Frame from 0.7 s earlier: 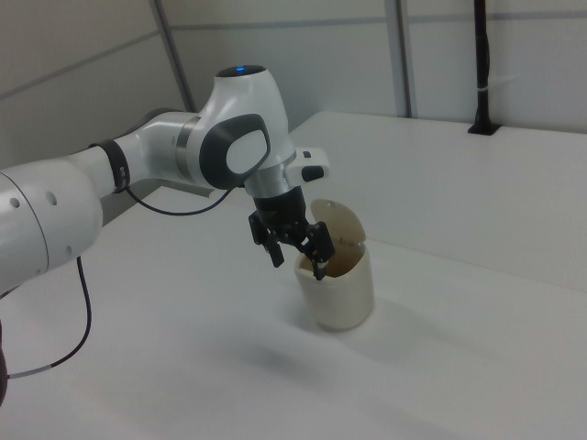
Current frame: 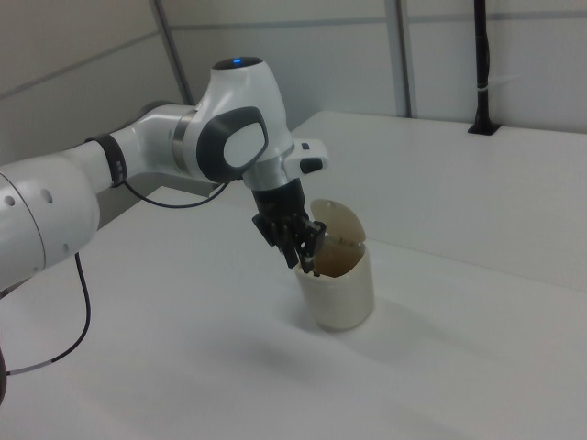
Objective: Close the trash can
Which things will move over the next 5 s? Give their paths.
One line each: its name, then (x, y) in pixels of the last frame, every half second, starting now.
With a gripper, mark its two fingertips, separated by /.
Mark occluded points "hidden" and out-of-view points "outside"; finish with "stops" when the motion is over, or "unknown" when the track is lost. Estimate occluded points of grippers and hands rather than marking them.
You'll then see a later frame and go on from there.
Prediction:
cream trash can lid: (338, 222) (339, 221) (340, 219) (340, 218) (340, 219) (337, 224) (333, 232) (334, 250) (334, 258) stops
gripper: (311, 271)/(295, 266) (315, 206)/(315, 206) (336, 197)/(335, 197) (337, 200)/(336, 200) (335, 169)/(335, 169) (340, 186)/(340, 186) (335, 221)/(335, 220) (329, 261)/(328, 260) (330, 270)/(329, 270) (330, 249)/(327, 247) (318, 263)/(301, 258)

